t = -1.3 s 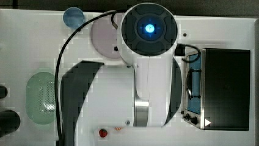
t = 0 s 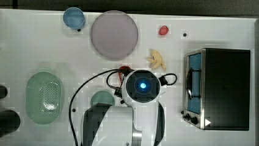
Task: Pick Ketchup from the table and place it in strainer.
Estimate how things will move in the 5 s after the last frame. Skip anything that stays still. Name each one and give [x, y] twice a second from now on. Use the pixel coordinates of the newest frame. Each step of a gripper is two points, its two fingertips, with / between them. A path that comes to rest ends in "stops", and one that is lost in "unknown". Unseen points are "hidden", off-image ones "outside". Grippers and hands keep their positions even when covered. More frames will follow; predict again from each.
red ketchup bottle: [125, 81] [125, 81] [125, 81] [125, 81] [124, 80] [124, 77] hidden hidden [52, 88] [38, 98] [41, 102]
gripper: [145, 102]/[124, 96] [142, 93]/[122, 94] [140, 85]/[122, 87] [137, 90]/[121, 92] [134, 87]/[123, 89] [135, 84]/[124, 86] [137, 80]/[122, 83] [103, 76]/[86, 80] [51, 95]/[34, 97] [35, 107]/[19, 108] [51, 107]/[31, 107]

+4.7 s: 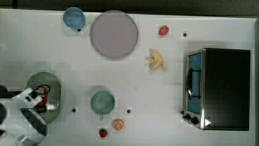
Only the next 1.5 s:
gripper: [41, 108]/[25, 109] [51, 103]/[31, 102] [59, 74]/[35, 68] [125, 67]/[105, 50]

